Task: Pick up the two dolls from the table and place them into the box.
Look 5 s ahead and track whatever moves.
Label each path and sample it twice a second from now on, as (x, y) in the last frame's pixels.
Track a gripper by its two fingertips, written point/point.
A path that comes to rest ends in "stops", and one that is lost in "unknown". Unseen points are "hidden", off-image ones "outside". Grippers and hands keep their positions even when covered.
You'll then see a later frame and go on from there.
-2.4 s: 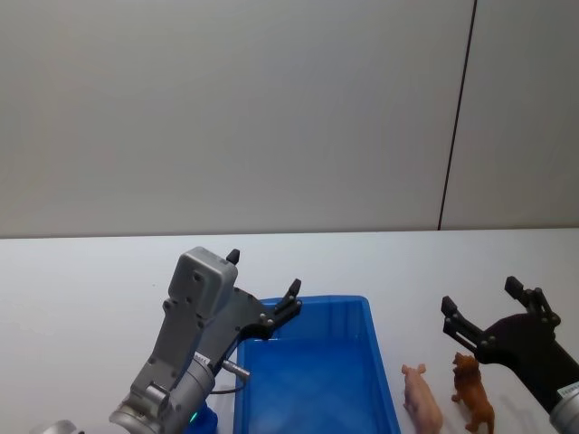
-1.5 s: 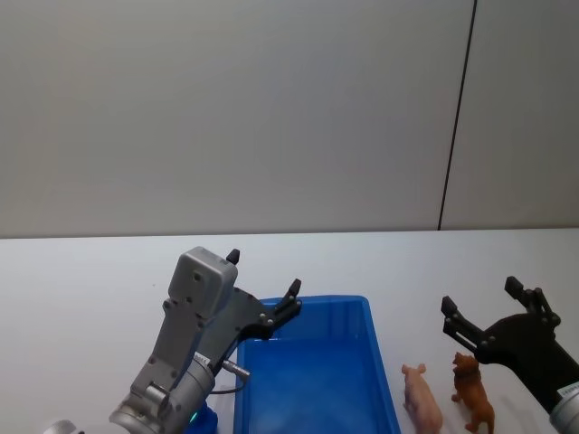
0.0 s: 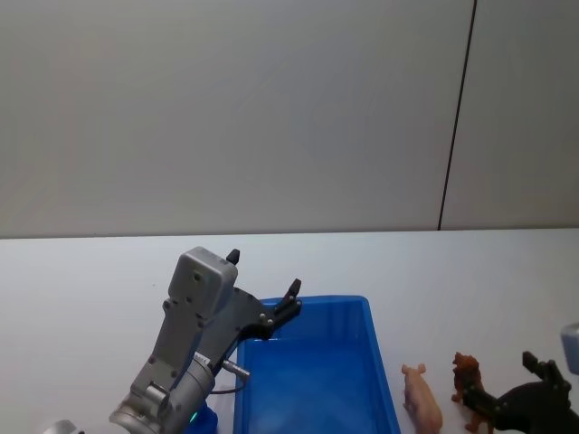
brown toy lion: (473, 394) (473, 394) (473, 390) (472, 369) (452, 317) (395, 300) (324, 360) (283, 396) stops
robot's right gripper: (466, 378)/(523, 359) (457, 402)/(506, 384) (466, 411)/(490, 402) (467, 395)/(483, 390) (450, 336)/(466, 329) (391, 310)/(406, 302) (342, 319)/(371, 301) (350, 319)/(400, 292) (401, 325)/(455, 302) (422, 367)/(476, 345) (409, 405)/(461, 381)

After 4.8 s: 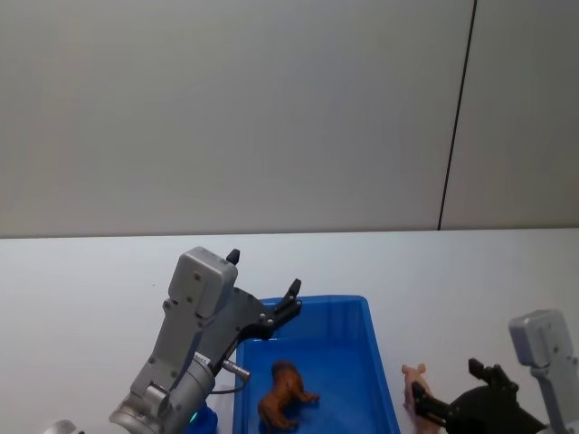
pink toy pig: (422, 401) (422, 401) (424, 398) (430, 381) (415, 342) (371, 327) (330, 375) stops
robot's left gripper: (235, 252)/(293, 281) (235, 252)/(293, 281) (235, 252)/(293, 281) (235, 252)/(293, 281) (235, 252)/(293, 281) (235, 252)/(293, 281) (235, 252)/(293, 281) (235, 252)/(293, 281) (231, 257)/(289, 286) (205, 290)/(261, 318) (165, 334)/(220, 363)
robot's right gripper: (415, 390)/(469, 368) (403, 420)/(452, 397) (414, 420)/(442, 407) (426, 403)/(446, 394) (409, 357)/(430, 346) (364, 332)/(391, 316) (350, 338)/(401, 313) (395, 339)/(450, 318) (421, 340)/(479, 322) (430, 341)/(487, 323) (432, 341)/(490, 324)

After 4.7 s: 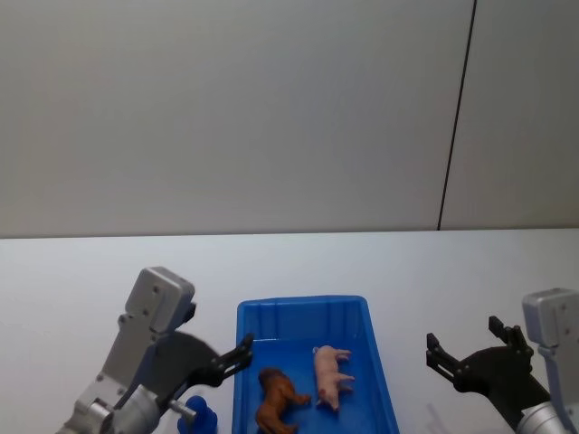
round blue toy: (197, 419) (197, 419) (197, 419) (196, 419) (194, 419) (192, 419) (191, 419) (190, 418) (188, 413) (185, 407) (185, 370)
robot's left gripper: (188, 308)/(244, 337) (153, 346)/(207, 375) (144, 368)/(194, 397) (160, 379)/(207, 409) (170, 385)/(215, 416) (173, 392)/(212, 418) (180, 397)/(207, 416) (183, 398)/(206, 413) (185, 399)/(201, 411) (183, 397)/(196, 405) (178, 356)/(188, 362)

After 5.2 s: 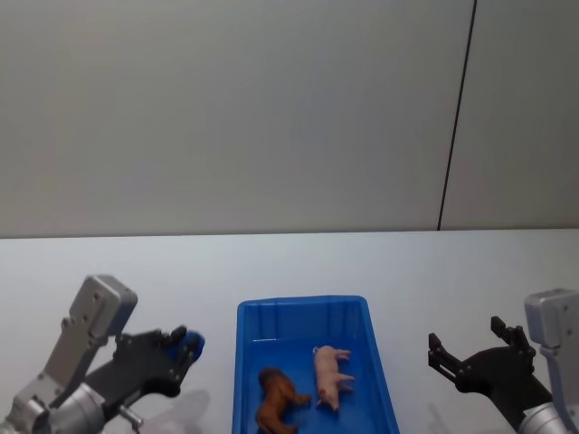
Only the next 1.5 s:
round blue toy: (185, 347) (228, 305) (289, 368) (350, 431)
robot's left gripper: (182, 331)/(191, 337) (226, 288)/(231, 292) (281, 269)/(300, 286) (270, 254)/(312, 289)

